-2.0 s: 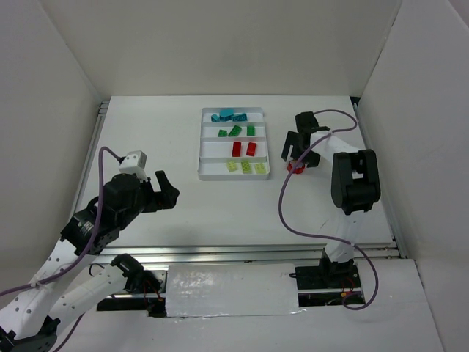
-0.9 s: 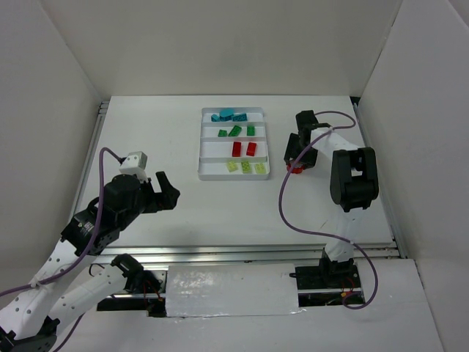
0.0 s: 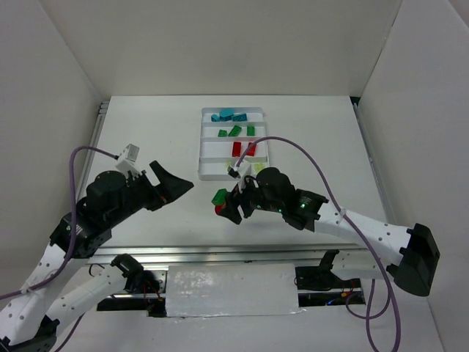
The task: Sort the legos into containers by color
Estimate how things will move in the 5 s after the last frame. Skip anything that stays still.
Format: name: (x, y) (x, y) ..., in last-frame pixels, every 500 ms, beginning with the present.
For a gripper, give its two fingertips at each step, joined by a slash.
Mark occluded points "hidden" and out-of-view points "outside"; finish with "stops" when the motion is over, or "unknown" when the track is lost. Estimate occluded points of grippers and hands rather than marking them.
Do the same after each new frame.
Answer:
red rounded lego with flower print: (221, 208) (212, 209) (208, 208) (212, 205) (214, 206) (214, 205) (215, 168) (220, 150) (215, 149) (209, 148) (208, 148)
green square lego: (220, 197) (211, 195) (207, 195) (207, 194) (206, 195) (205, 196) (184, 189) (171, 192) (174, 194) (173, 194) (188, 200)
robot's left gripper: (176, 191)/(193, 183) (202, 205)/(216, 199) (207, 203)/(214, 201) (208, 195)/(212, 196) (212, 199)/(213, 205) (206, 196)/(209, 202) (184, 183)/(191, 187) (171, 194)/(179, 197) (173, 196)/(182, 200) (173, 196)/(181, 200) (187, 199)/(194, 204)
robot's right gripper: (219, 211)/(229, 196) (209, 214)/(218, 197) (203, 216)/(215, 195) (220, 214)/(224, 194) (218, 211)/(215, 201) (218, 210)/(216, 204) (218, 177)/(223, 176) (219, 150)/(226, 153) (214, 148)/(221, 150) (212, 147)/(223, 152) (213, 161)/(225, 158)

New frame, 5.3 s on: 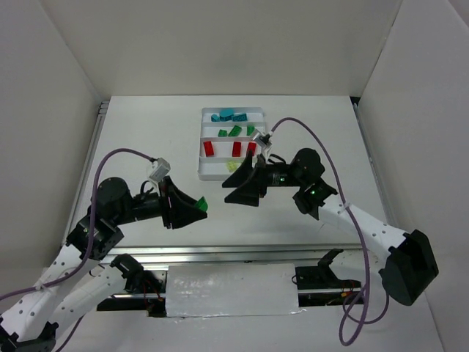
green square lego: (201, 205) (206, 210) (204, 210) (204, 209) (203, 201) (220, 163) (237, 130) (238, 128) (246, 129) stops
robot's left gripper: (205, 206)/(207, 213) (209, 212)/(211, 219) (209, 213)/(210, 219) (208, 209)/(211, 220) (200, 201)/(211, 213) (169, 188)/(192, 191) (154, 191)/(179, 192) stops
robot's right gripper: (224, 198)/(222, 185) (212, 209)/(211, 198) (206, 210)/(205, 207) (205, 211)/(204, 206) (204, 201)/(205, 196) (224, 151)/(230, 151) (239, 126)/(244, 129) (237, 123)/(242, 127) (241, 121)/(253, 130) (241, 124)/(256, 133) (238, 128)/(254, 135)

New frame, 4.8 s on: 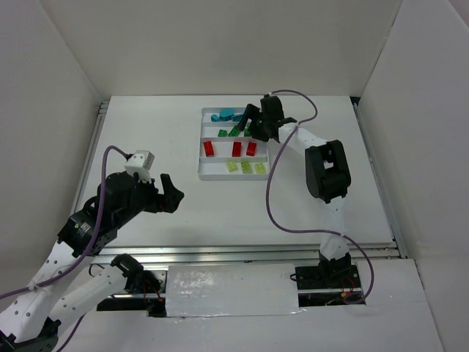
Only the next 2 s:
robot's left gripper: (158, 189)/(183, 193) (146, 188)/(172, 187) (119, 183)/(146, 172) (92, 184)/(121, 170) (93, 196)/(121, 182)
robot's right gripper: (237, 129)/(253, 136) (241, 117)/(258, 124) (296, 136)/(319, 141) (337, 178)/(364, 181) (353, 189)/(381, 194)

